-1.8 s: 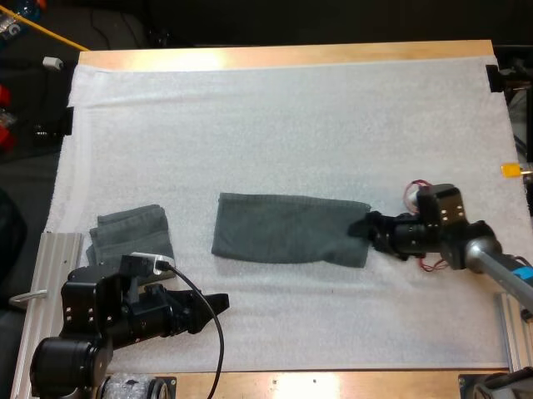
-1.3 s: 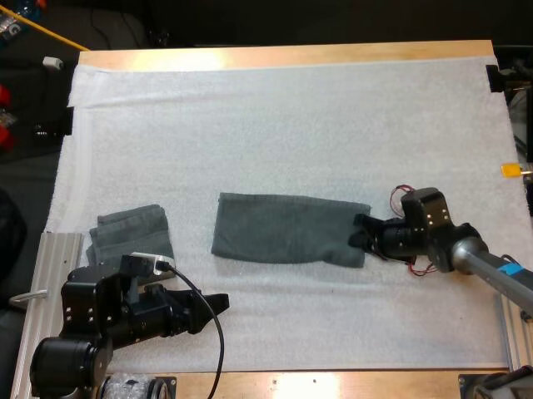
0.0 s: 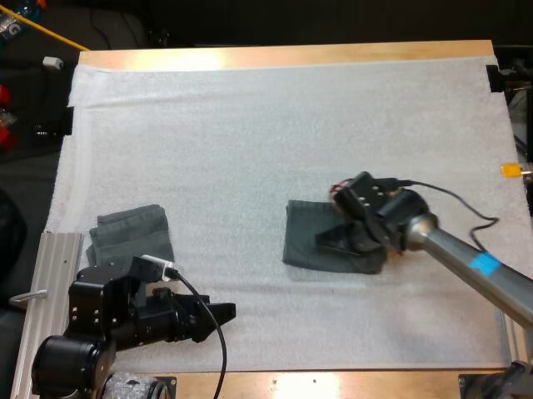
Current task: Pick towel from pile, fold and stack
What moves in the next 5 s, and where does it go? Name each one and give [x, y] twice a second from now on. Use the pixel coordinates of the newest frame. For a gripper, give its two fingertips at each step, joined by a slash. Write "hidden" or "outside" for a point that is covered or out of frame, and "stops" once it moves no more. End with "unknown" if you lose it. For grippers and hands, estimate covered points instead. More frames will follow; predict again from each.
dark grey towel: [336, 236] [325, 235] stops
robot's left gripper: [212, 304]/[234, 304] [215, 306]/[236, 307] [215, 306]/[236, 308] [215, 305]/[236, 308] [218, 303]/[240, 308] [214, 293]/[239, 301] [211, 283]/[238, 291] [232, 245]/[257, 244] [250, 238]/[272, 227] [262, 238]/[285, 225] [303, 252]/[330, 240]
robot's right gripper: [348, 238]/[348, 238] [307, 235]/[308, 234] [281, 237]/[313, 231] [260, 259]/[291, 250] [284, 244]/[317, 228] [340, 260]/[378, 239] [380, 271]/[420, 250] [380, 267]/[420, 246] [380, 263]/[421, 243] [383, 260]/[425, 240] [383, 260]/[425, 240]

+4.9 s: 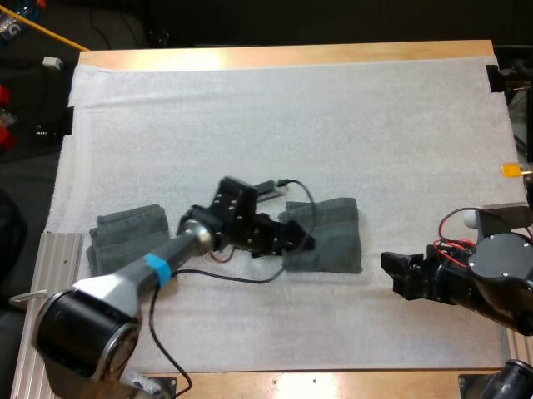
dark grey towel: [321, 236] [305, 231] [257, 222] [210, 212] [181, 223] [152, 235] [135, 243] stops
robot's left gripper: [296, 251]/[322, 239] [315, 250]/[325, 246] [316, 234]/[317, 233] [219, 211]/[221, 211] [151, 217]/[153, 216] [131, 236]/[135, 236] [85, 242]/[120, 238] [123, 232]/[154, 225] [127, 261]/[157, 254] [118, 218]/[147, 211] [127, 224]/[155, 217]

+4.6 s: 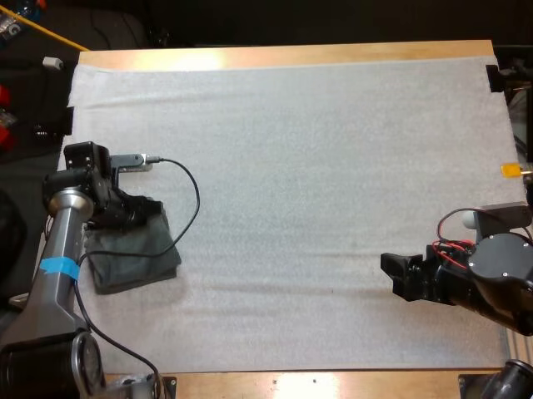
robot's left gripper: [117, 213]/[147, 206] [127, 222]/[155, 214] [104, 175]/[136, 167] [98, 183]/[133, 176] [121, 192]/[158, 191] [113, 201]/[151, 202] [100, 223]/[141, 227] [94, 289]/[137, 294] [98, 349]/[140, 356] [99, 334]/[141, 340] [116, 282]/[154, 288]
robot's right gripper: [383, 261]/[424, 240] [383, 261]/[424, 240] [375, 249]/[416, 226] [350, 222]/[391, 197] [405, 170]/[452, 156] [501, 177]/outside outside outside outside outside [507, 284]/outside

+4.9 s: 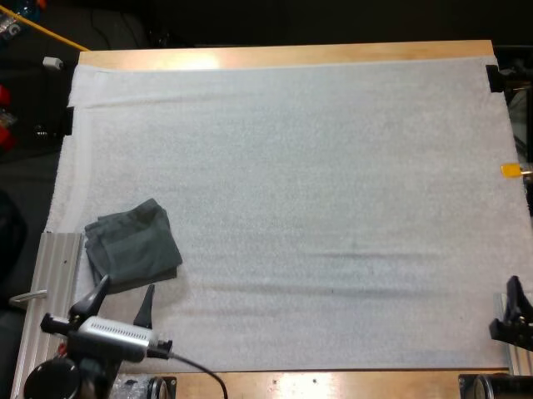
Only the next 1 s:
robot's left gripper: [111, 283]/[151, 290] [122, 283]/[160, 288] [128, 283]/[165, 291]
robot's right gripper: [513, 285]/outside [502, 281]/outside [502, 281]/outside

